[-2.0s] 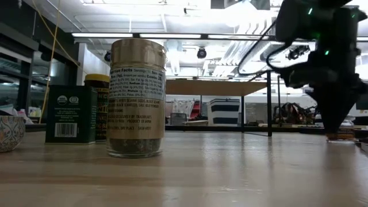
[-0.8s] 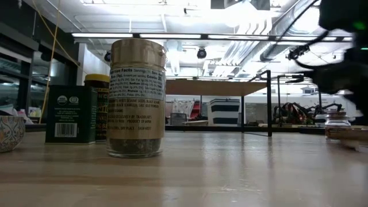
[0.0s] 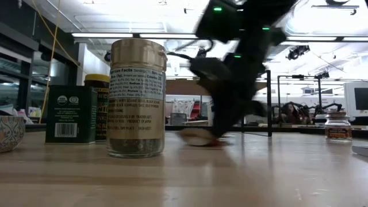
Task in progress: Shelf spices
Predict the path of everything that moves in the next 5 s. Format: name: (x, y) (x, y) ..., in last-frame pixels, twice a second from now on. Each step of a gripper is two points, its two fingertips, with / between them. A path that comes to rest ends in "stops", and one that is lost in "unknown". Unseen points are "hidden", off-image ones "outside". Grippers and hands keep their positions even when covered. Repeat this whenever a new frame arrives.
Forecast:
furikake jar with gold lid: (136, 98) (136, 98) (116, 97) (104, 95) (71, 90) (71, 90) (71, 90) (71, 90) (58, 90) (37, 90) (35, 90)
foil spice pouch: (201, 137) (202, 140) (170, 140) (140, 140) (120, 139) (115, 139) stops
bagel seasoning jar with white lid: hidden hidden (137, 108) hidden (101, 108) stops
dark jar with yellow lid: (97, 108) (97, 108) (97, 108) hidden hidden hidden hidden hidden hidden (81, 109) (81, 109)
robot's right gripper: (219, 148)/(219, 148) (216, 154)/(216, 154) (183, 144)/(183, 144) (147, 144)/(147, 144) (126, 145)/(126, 145) (117, 114)/(117, 114) (193, 125)/(193, 125) (139, 103)/(139, 103) (115, 94)/(115, 94) (87, 67)/(87, 67) (85, 56)/(85, 56)

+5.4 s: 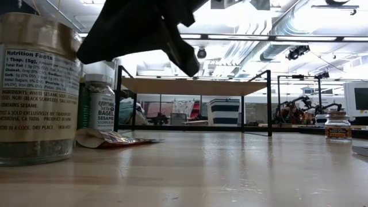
furikake jar with gold lid: (34, 90) (29, 90) (24, 90) stops
robot's left gripper: outside outside outside outside outside outside (166, 7)/outside (156, 25)/(156, 19) (182, 34)/(184, 24) (178, 25)/(184, 15) (166, 27)/(172, 21)
robot's right gripper: (83, 57)/(83, 57) (75, 53)/(75, 53) (167, 88)/(167, 88) (239, 83)/(239, 83) (339, 74)/(339, 74) outside (290, 39)/(290, 39) (277, 56)/(277, 56) (270, 71)/(270, 71) (303, 49)/(303, 49) (262, 45)/(262, 45)

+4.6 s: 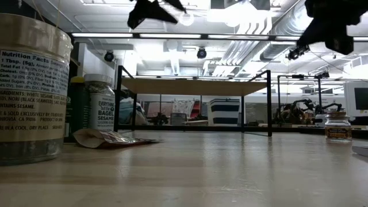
robot's left gripper: (177, 22)/(183, 11) (163, 34)/(170, 27) (147, 4)/outside (136, 28)/(139, 15) (146, 36)/(153, 27) (147, 38)/(152, 30) (137, 16)/(134, 3) (103, 16)/(94, 7) (81, 49)/(72, 42) (114, 40)/(112, 32) (139, 40)/(143, 35)
robot's right gripper: (298, 46)/(298, 46) (257, 48)/(257, 48) (298, 33)/(298, 33) (318, 58)/(318, 58) (306, 58)/(306, 58) (305, 62)/(305, 62) (310, 64)/(310, 64) (312, 64)/(312, 64) (312, 64)/(312, 64) (320, 46)/(320, 46) outside

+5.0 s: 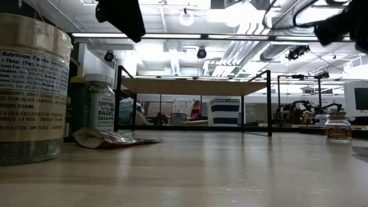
robot's left gripper: (139, 40)/(143, 35) (136, 43)/(138, 36) (132, 43)/(135, 35) (133, 43)/(136, 35) (151, 50)/(156, 43) (172, 25)/(182, 10) outside (158, 19)/(170, 4) outside (177, 22)/(188, 7) (180, 25)/(192, 9)
robot's right gripper: outside outside outside outside (320, 77)/(320, 77) (282, 36)/(282, 36) (282, 28)/(282, 28) (257, 18)/(257, 18) (236, 24)/(236, 24) (251, 21)/(251, 21) (262, 32)/(262, 32)

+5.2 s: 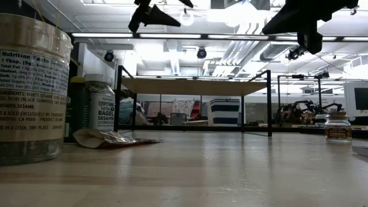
robot's left gripper: (181, 24)/(192, 6) (142, 17)/outside (82, 42)/(79, 25) (89, 38)/(77, 21) (97, 46)/(88, 25) (140, 33)/(151, 31) (144, 54)/(144, 54) (153, 83)/(153, 83) (153, 86)/(153, 86) (152, 92)/(152, 92) (154, 96)/(154, 96)
robot's right gripper: (262, 32)/(262, 32) (267, 31)/(267, 31) (268, 34)/(268, 34) (270, 38)/(270, 38) (274, 39)/(274, 39) (249, 31)/(249, 31) (240, 57)/(240, 57) (244, 73)/(244, 73) (234, 87)/(234, 87) (242, 91)/(242, 91) (237, 89)/(237, 89)

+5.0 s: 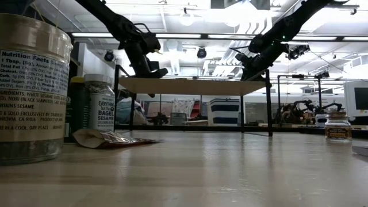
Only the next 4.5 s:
robot's left gripper: (154, 96)/(154, 96) (152, 98)/(152, 98) (154, 97)/(154, 97) (158, 95)/(158, 95) (161, 94)/(161, 94) (170, 65)/(170, 65) outside outside outside outside
robot's right gripper: (237, 89)/(237, 89) (243, 88)/(243, 88) (245, 82)/(245, 82) (238, 84)/(238, 84) (242, 87)/(242, 87) (244, 68)/(244, 68) (255, 16)/(255, 16) (256, 10)/(256, 10) stops

